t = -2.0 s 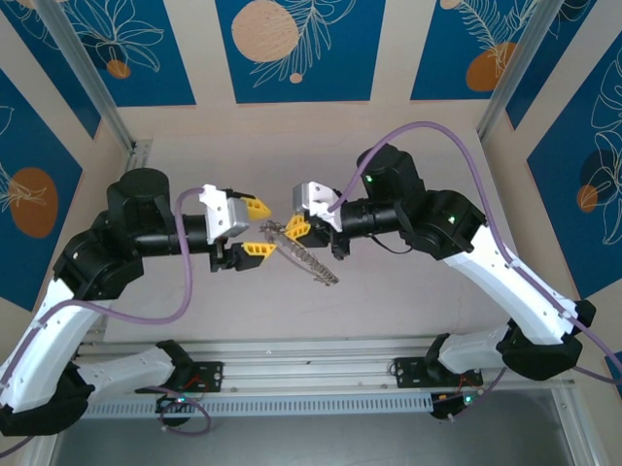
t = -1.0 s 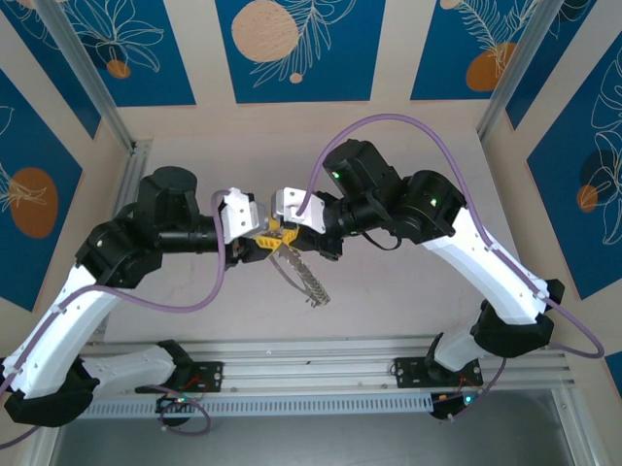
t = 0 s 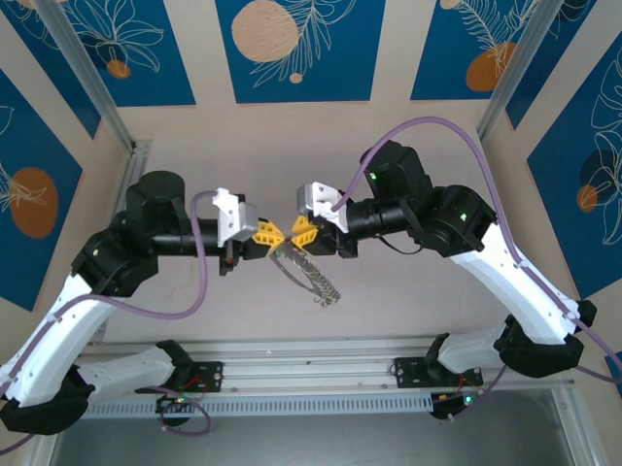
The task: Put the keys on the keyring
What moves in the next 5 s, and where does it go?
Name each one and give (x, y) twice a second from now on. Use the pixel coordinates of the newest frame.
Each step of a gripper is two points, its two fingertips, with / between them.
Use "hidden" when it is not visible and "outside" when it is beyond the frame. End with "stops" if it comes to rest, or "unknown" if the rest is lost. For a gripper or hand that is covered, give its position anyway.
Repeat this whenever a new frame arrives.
metal keyring plate with small rings: (305, 272) (299, 280) (303, 275) (304, 272) (303, 264) (300, 258) (301, 263) (301, 266) stops
robot's left gripper: (283, 239)/(283, 239) (282, 239)/(282, 240) (284, 239)/(284, 240) (283, 238)/(283, 239) (283, 235)/(284, 238) (279, 218)/(282, 236) (281, 223)/(283, 234) (285, 232)/(285, 233) stops
robot's right gripper: (294, 242)/(294, 233) (295, 250)/(294, 239) (294, 249)/(291, 236) (289, 243)/(288, 232) (290, 235)/(290, 235) (288, 229)/(288, 229) (290, 231)/(290, 231) (290, 233)/(290, 233) (293, 241)/(293, 224) (312, 234)/(312, 222) (303, 240)/(302, 229)

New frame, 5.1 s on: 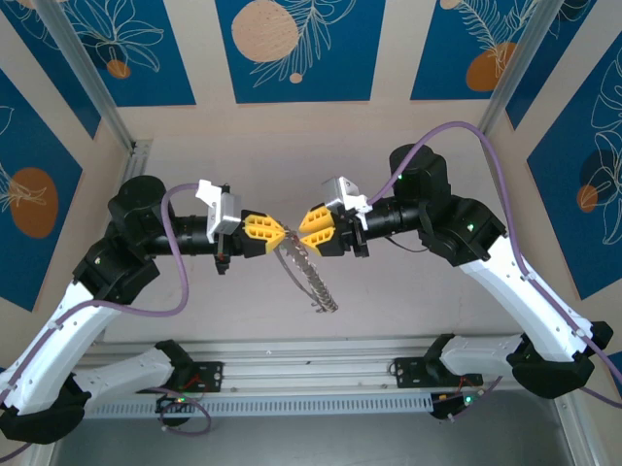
metal keyring plate with small rings: (304, 270) (299, 269) (298, 268) (298, 267) (297, 265) (296, 262) (294, 262) (293, 263) (292, 263) (290, 260) (283, 254)
key with red tag: hidden (302, 256) (301, 252) (299, 244) (298, 243) (298, 243) (297, 245) (296, 246) (296, 248) (297, 245) (296, 242)
robot's left gripper: (283, 233)/(283, 233) (286, 228)/(286, 229) (287, 228)/(287, 228) (284, 230)/(284, 231) (286, 228)/(286, 229) (287, 228)/(287, 228) (287, 229)/(287, 229) (287, 231)/(287, 231) (288, 231)/(288, 232) (287, 222)/(287, 229) (286, 216)/(289, 230)
robot's right gripper: (301, 242)/(299, 232) (297, 248)/(295, 238) (295, 247)/(293, 237) (301, 248)/(300, 239) (296, 246)/(295, 238) (295, 242)/(294, 232) (296, 235)/(296, 224) (297, 236)/(297, 225) (295, 234)/(295, 234) (295, 227)/(295, 227) (290, 223)/(290, 223)

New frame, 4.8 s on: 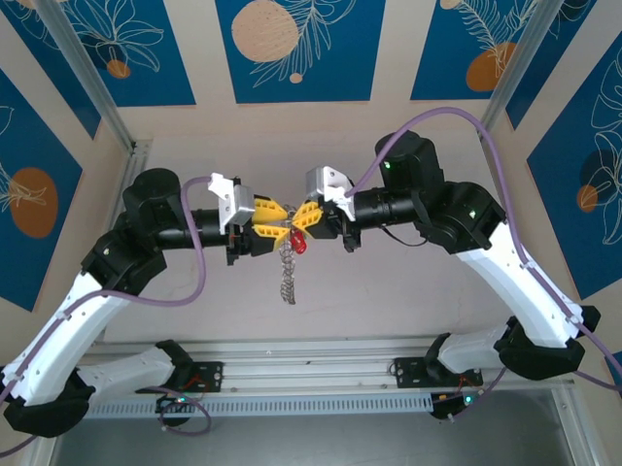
metal keyring plate with small rings: (288, 255) (277, 252) (284, 252) (287, 252) (287, 251) (287, 250) (286, 250) (268, 255) (273, 250) (289, 250) (289, 247)
key with red tag: (298, 242) (294, 243) (294, 243) (294, 240) (294, 237) (294, 235) (294, 234) hidden hidden (297, 231) (296, 228)
robot's left gripper: (287, 216)/(289, 231) (287, 225)/(287, 226) (287, 226)/(287, 227) (287, 221)/(287, 222) stops
robot's right gripper: (294, 224)/(294, 223) (290, 225)/(290, 225) (295, 232)/(296, 213) (302, 239)/(303, 227) (294, 241)/(294, 233) (297, 245)/(297, 234) (290, 236)/(290, 231) (284, 232)/(284, 231) (284, 229)/(284, 229) (300, 230)/(300, 230) (302, 225)/(302, 224)

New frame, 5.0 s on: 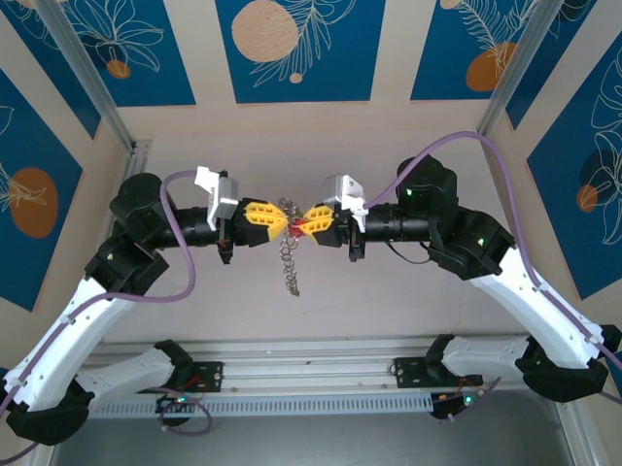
metal keyring plate with small rings: (289, 247) (286, 248) (277, 249) (274, 235) (289, 222) (287, 237) (274, 266) (286, 269) (293, 270) stops
key with red tag: (296, 228) (291, 234) (286, 234) (286, 221) (298, 206) (295, 219) (278, 249) hidden (305, 243) stops
key with green tag: hidden (295, 219) (293, 219) (290, 205) (301, 192) hidden hidden hidden (276, 258) stops
robot's left gripper: (284, 218)/(284, 219) (279, 218)/(279, 218) (277, 217)/(277, 218) (274, 201)/(274, 201) (289, 184)/(289, 185) (290, 204)/(290, 204) (270, 243)/(270, 243) (286, 241)/(286, 241) (297, 239)/(298, 239) (277, 216)/(306, 229) (198, 218)/(235, 223)
robot's right gripper: (302, 225)/(302, 224) (305, 229)/(307, 220) (315, 241)/(317, 226) (321, 260)/(326, 222) (323, 233)/(339, 188) (333, 223)/(353, 188) (344, 216)/(368, 187) (363, 205)/(391, 189) (367, 204)/(394, 190) (378, 201)/(407, 195) (402, 221)/(434, 225)

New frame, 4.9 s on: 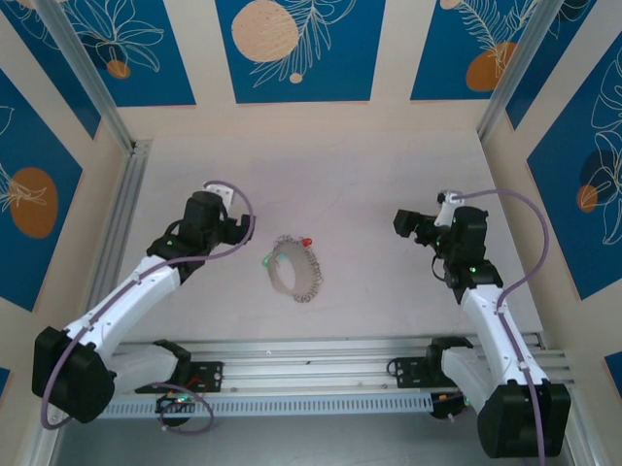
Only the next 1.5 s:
robot's left gripper: (210, 209)/(246, 217) (178, 219)/(214, 222) (179, 228)/(213, 229) (180, 223)/(214, 223)
robot's right gripper: (401, 212)/(432, 216) (400, 226)/(433, 227) (395, 224)/(426, 225) (393, 216)/(424, 216)

